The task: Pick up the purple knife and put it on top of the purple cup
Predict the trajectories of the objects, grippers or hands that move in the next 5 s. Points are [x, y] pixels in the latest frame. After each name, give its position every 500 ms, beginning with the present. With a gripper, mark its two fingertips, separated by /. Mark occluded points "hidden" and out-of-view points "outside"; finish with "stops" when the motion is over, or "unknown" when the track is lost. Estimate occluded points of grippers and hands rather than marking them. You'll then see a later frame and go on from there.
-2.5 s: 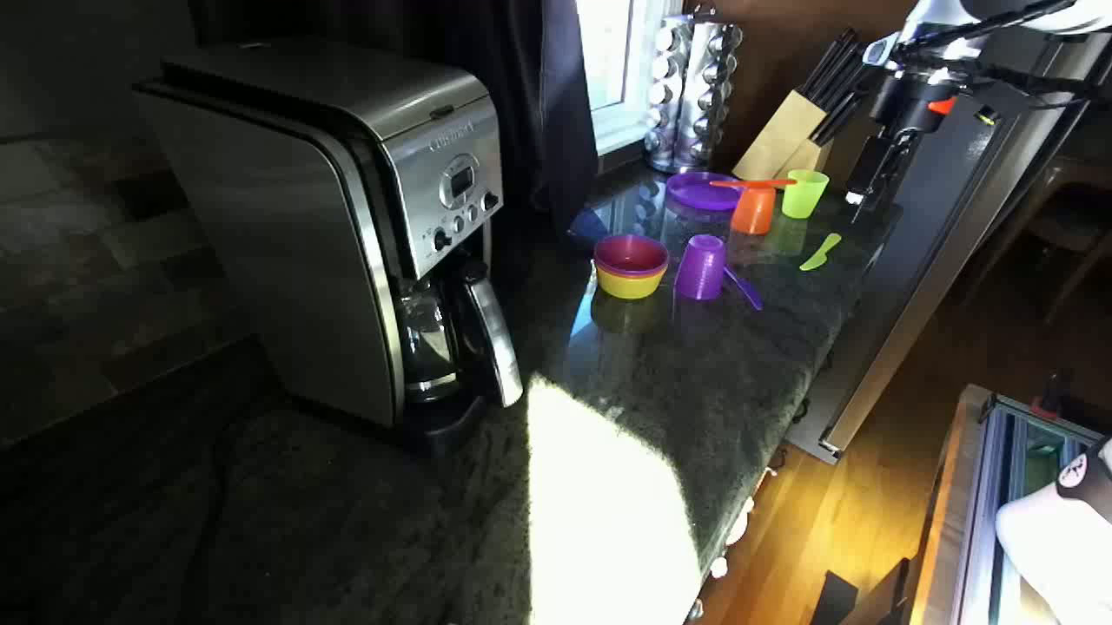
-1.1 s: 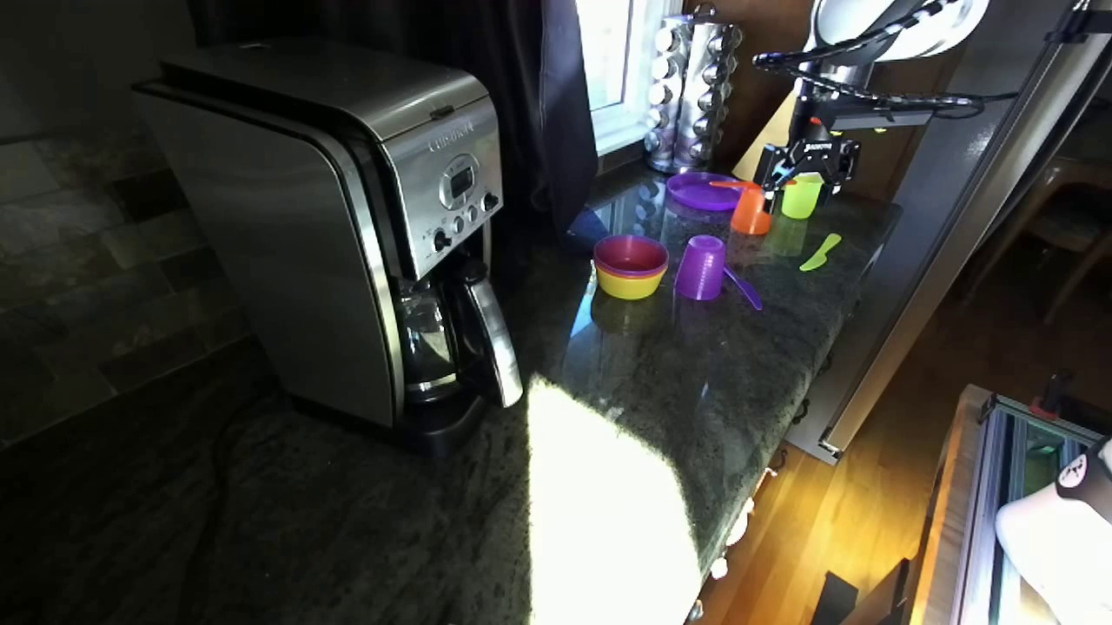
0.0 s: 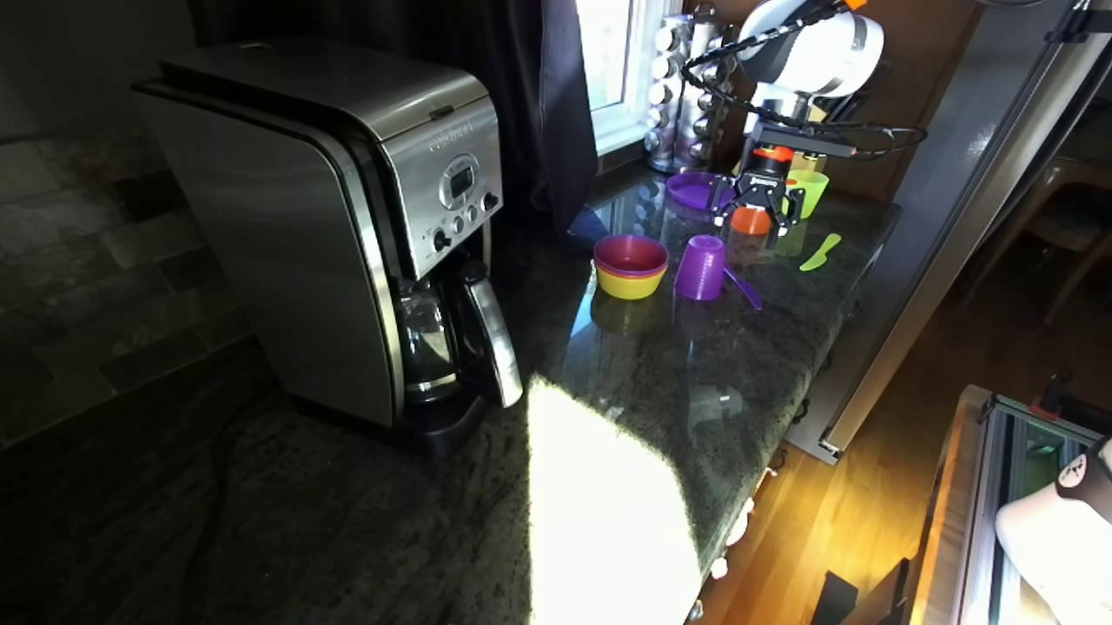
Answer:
purple plastic knife: [744, 288] [744, 288] [744, 288] [744, 288] [743, 288] [739, 283] [744, 274] [770, 247] [761, 233] [744, 233] [731, 237]
gripper: [769, 249]/[722, 242] [761, 253]/[716, 246] [747, 257]/[711, 252] [748, 260]/[703, 256] [740, 265]/[714, 264] [733, 264]/[722, 264] [737, 255]/[726, 255] [762, 228]/[750, 228] [757, 214]/[744, 213] [746, 218]/[732, 218] [735, 222]/[722, 221]

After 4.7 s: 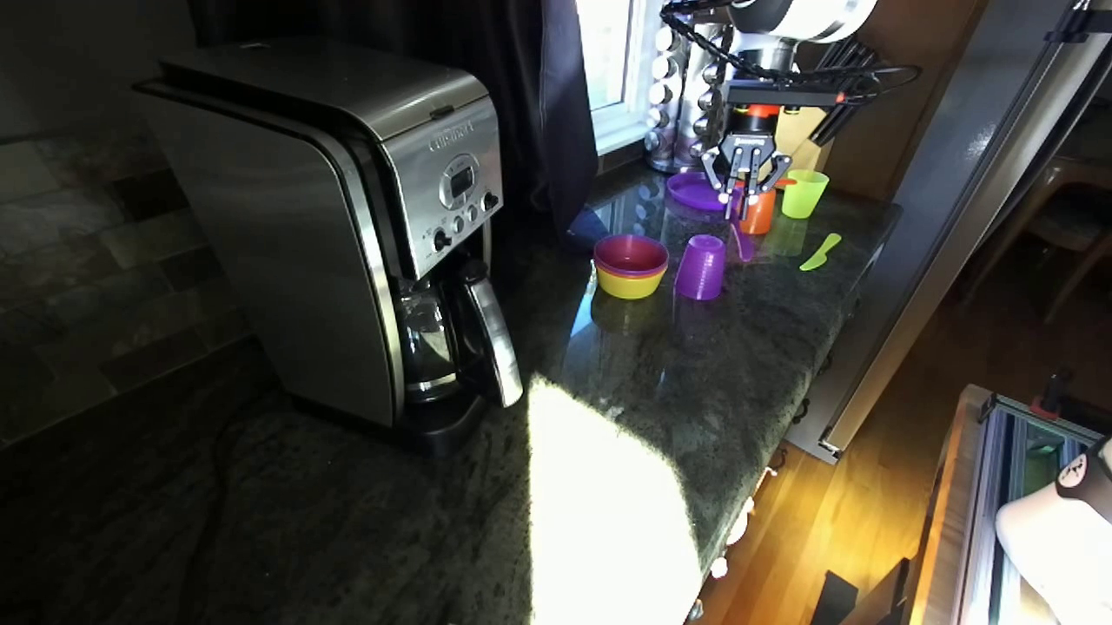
purple plastic knife: [738, 234] [727, 238] [720, 239] [714, 240] [711, 241] [709, 243] stops
gripper: [743, 220]/[729, 219] [733, 222]/[719, 221] [727, 220]/[714, 219] [725, 222]/[711, 221] [723, 225]/[710, 224] [722, 227]/[709, 226] stops

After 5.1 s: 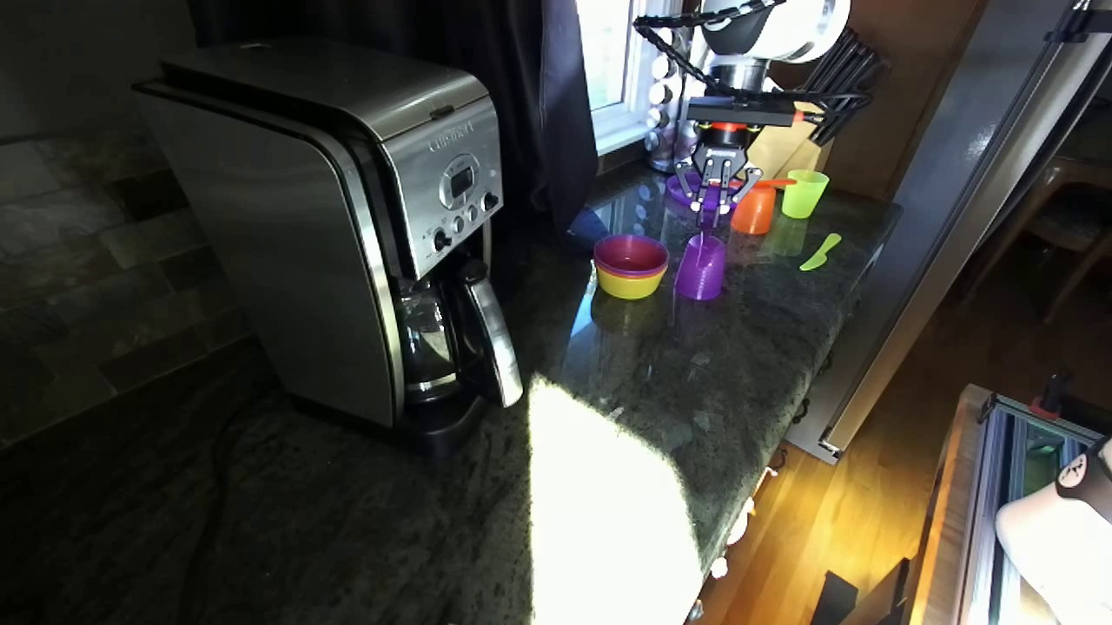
purple plastic knife: [702, 243] [702, 243] [703, 239] [713, 228] [739, 270] [752, 299] stops
gripper: [714, 228]/[701, 227] [714, 228]/[701, 227] [715, 228]/[701, 227] [714, 228]/[701, 227] [720, 229]/[693, 227] [739, 223]/[685, 219] [756, 236]/[703, 236] [758, 255]/[706, 257] [758, 265]/[709, 269] [742, 272]/[722, 273] [753, 268]/[712, 271]

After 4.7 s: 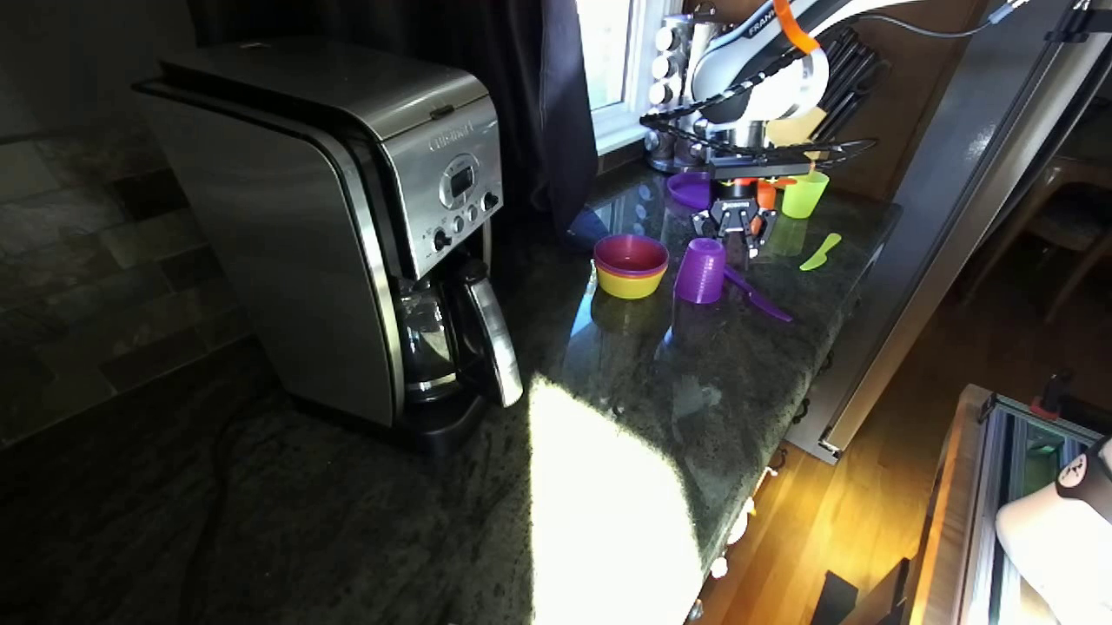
purple plastic knife: [758, 297] [758, 297] [758, 296] [763, 286] [768, 276] [751, 259] [734, 243] [717, 228] [714, 234] [710, 240] [707, 245]
gripper: [745, 271]/[719, 273] [758, 264]/[708, 268] [748, 271]/[720, 274] [739, 270]/[727, 271] [760, 253]/[747, 254] [768, 207]/[754, 206] [749, 207]/[734, 206] [731, 216]/[717, 214] [727, 229]/[713, 227] stops

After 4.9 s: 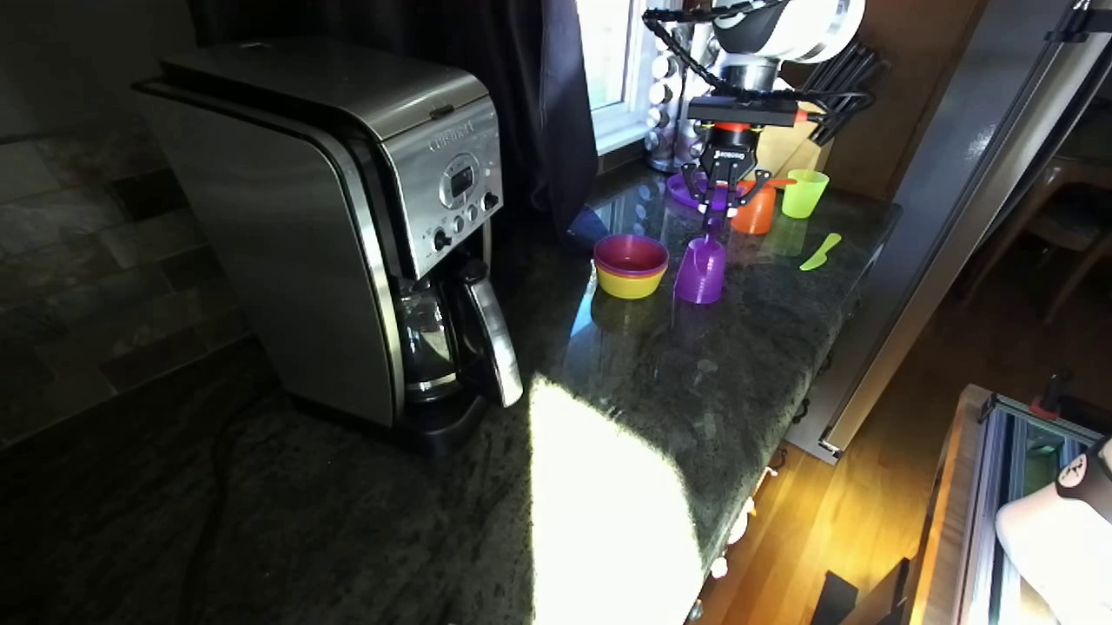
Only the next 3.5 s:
gripper: [722, 231]/[708, 229] [720, 233]/[707, 232] [724, 234]/[702, 231] [741, 229]/[689, 223] [755, 200]/[697, 190] [808, 166]/[753, 157] [832, 166]/[795, 163] [830, 167]/[804, 167]

